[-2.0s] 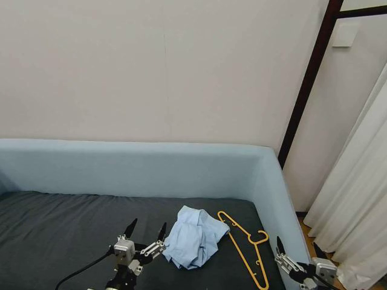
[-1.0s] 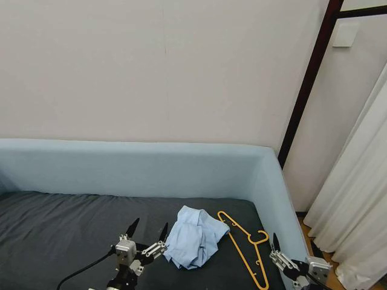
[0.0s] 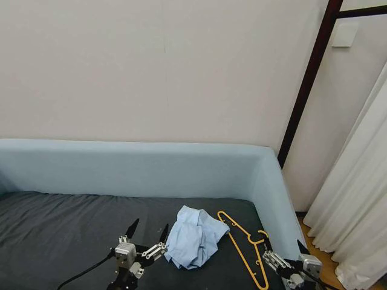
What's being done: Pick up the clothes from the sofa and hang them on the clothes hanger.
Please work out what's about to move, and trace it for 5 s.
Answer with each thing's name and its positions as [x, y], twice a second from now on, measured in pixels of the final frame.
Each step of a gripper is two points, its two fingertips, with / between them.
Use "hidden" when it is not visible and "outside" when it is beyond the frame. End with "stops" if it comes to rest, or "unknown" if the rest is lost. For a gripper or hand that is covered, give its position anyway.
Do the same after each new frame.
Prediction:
light blue shirt: [193, 237] [193, 237] [193, 237] [193, 238] [192, 238] [196, 222] [196, 209] [190, 207] [188, 181] [184, 228] [183, 241]
robot's left gripper: [139, 221]/[166, 225] [102, 235]/[131, 236] [81, 250]/[110, 249] [79, 247]/[108, 246] [75, 245]/[104, 243] [72, 242]/[102, 239] [77, 236]/[106, 233] [72, 239]/[102, 236] [70, 241]/[100, 237] [74, 241]/[104, 237] [82, 239]/[109, 236]
robot's right gripper: [299, 243]/[269, 237] [242, 244]/[224, 235] [211, 235]/[200, 220] [204, 237]/[194, 226] [196, 230]/[193, 227] [199, 217]/[199, 217] [199, 169]/[199, 169] [207, 122]/[207, 122] [180, 106]/[180, 106] [201, 209]/[201, 209] [242, 243]/[236, 245]

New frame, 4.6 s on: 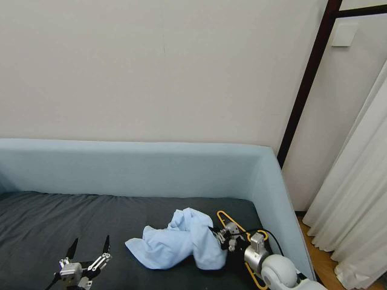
light blue shirt: [183, 241] [183, 241] [183, 241] [183, 241] [183, 241] [183, 238] [182, 222] [180, 191] [162, 183] [163, 216] [171, 241]
robot's left gripper: [79, 241]/[107, 237] [81, 239]/[108, 236] [77, 241]/[105, 238] [70, 245]/[99, 240] [75, 244]/[104, 239] [74, 243]/[102, 239] [78, 241]/[105, 238] [76, 240]/[104, 235] [68, 241]/[97, 236] [73, 244]/[101, 239] [83, 242]/[110, 238]
robot's right gripper: [213, 230]/[213, 230] [241, 241]/[232, 243] [212, 222]/[194, 230] [202, 225]/[186, 237] [203, 232]/[197, 237] [202, 236]/[201, 236] [192, 172]/[192, 172] [171, 105]/[171, 105] [141, 47]/[140, 47] [192, 176]/[192, 176] [230, 238]/[229, 238]

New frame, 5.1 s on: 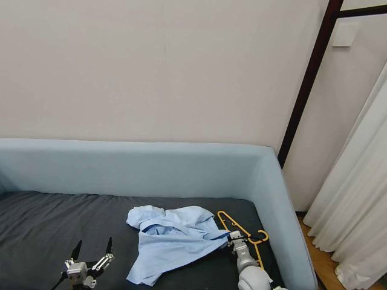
light blue shirt: [172, 241] [173, 241] [173, 241] [173, 241] [173, 241] [172, 240] [169, 233] [174, 225] [180, 217] [179, 233] [179, 248]
robot's left gripper: [82, 242]/[109, 239] [79, 243]/[107, 240] [77, 246]/[105, 242] [75, 249]/[104, 245] [77, 249]/[105, 244] [77, 249]/[105, 244] [76, 247]/[104, 243] [78, 244]/[105, 239] [79, 244]/[107, 239] [78, 247]/[107, 242] [77, 248]/[106, 243]
robot's right gripper: [234, 232]/[231, 233] [230, 234]/[217, 238] [209, 218]/[190, 224] [187, 216]/[171, 227] [185, 221]/[178, 228] [178, 220]/[178, 220] [174, 153]/[174, 153] [165, 71]/[165, 71] [182, 148]/[182, 148] [186, 234]/[186, 234] [190, 234]/[184, 238]

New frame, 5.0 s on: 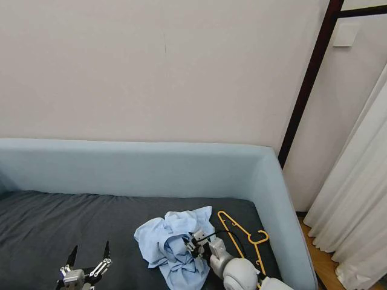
light blue shirt: [179, 248] [179, 248] [179, 248] [179, 247] [178, 247] [179, 240] [179, 234] [178, 233] [178, 234] [171, 222] [159, 202]
robot's left gripper: [77, 248]/[106, 243] [85, 245]/[113, 241] [84, 246]/[112, 242] [83, 247]/[111, 242] [86, 247]/[114, 243] [134, 236]/[156, 244] [141, 232]/[162, 239] [149, 237]/[166, 241] [150, 236]/[155, 237] [130, 218]/[130, 218] [106, 152]/[106, 152]
robot's right gripper: [190, 234]/[184, 238] [214, 256]/[198, 267] [208, 265]/[194, 274] [201, 269]/[197, 271] [193, 236]/[193, 236] [182, 179]/[181, 180] [174, 177]/[174, 177] [175, 174]/[175, 174] [177, 176]/[177, 176] [189, 168]/[189, 168] [205, 131]/[205, 131]

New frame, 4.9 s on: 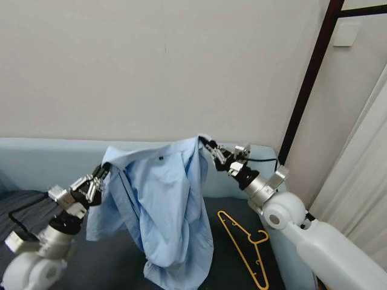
light blue shirt: [158, 208] [159, 180] [167, 179] [167, 206] [167, 232] [167, 253] stops
yellow clothes hanger: [246, 248] [246, 248] [246, 248] [246, 248] [246, 248] [246, 248] [246, 248] [246, 248] [247, 245] [248, 243] [229, 242]
robot's left gripper: [109, 165]/[109, 165] [80, 97]/[80, 97] [84, 112]/[85, 112] [94, 183]/[94, 183] [113, 207]/[113, 207] [105, 210]/[105, 210] [108, 204]/[108, 204] [111, 204]/[111, 204] [109, 204]/[109, 204] [109, 204]/[109, 204] [109, 200]/[109, 200]
robot's right gripper: [201, 142]/[201, 142] [231, 81]/[231, 81] [229, 90]/[229, 90] [197, 174]/[197, 174] [192, 208]/[190, 209] [213, 219]/[202, 224] [259, 242]/[241, 246] [269, 255]/[250, 257] [265, 251]/[254, 252] [261, 253]/[260, 253] [250, 222]/[250, 222]

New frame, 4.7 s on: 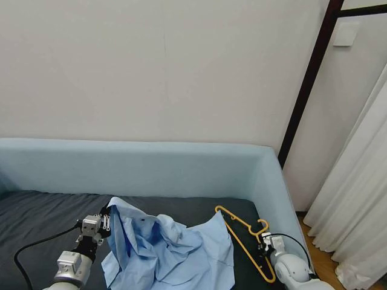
light blue shirt: [166, 253] [166, 251] [166, 250] [166, 250] [166, 249] [166, 247] [166, 244] [163, 235] [160, 233] [157, 231] [160, 227]
yellow clothes hanger: [248, 242] [216, 243] [191, 240] [179, 235] [177, 229] [176, 216] [169, 204] [165, 189] [162, 186] [159, 183] [169, 174]
robot's left gripper: [109, 203]/[109, 203] [107, 199]/[107, 199] [106, 194]/[106, 194] [108, 193]/[108, 193] [111, 194]/[111, 194] [111, 194]/[111, 194] [135, 204]/[135, 204] [138, 201]/[138, 201] [149, 197]/[149, 197] [144, 203]/[144, 203] [120, 203]/[132, 206]
robot's right gripper: [260, 241]/[259, 241] [236, 216]/[235, 216] [209, 233]/[208, 234] [199, 235]/[198, 236] [197, 227]/[196, 227] [201, 214]/[200, 215] [189, 205]/[188, 206] [186, 184]/[186, 185] [179, 186]/[178, 186] [180, 179]/[179, 180] [192, 171]/[191, 172]

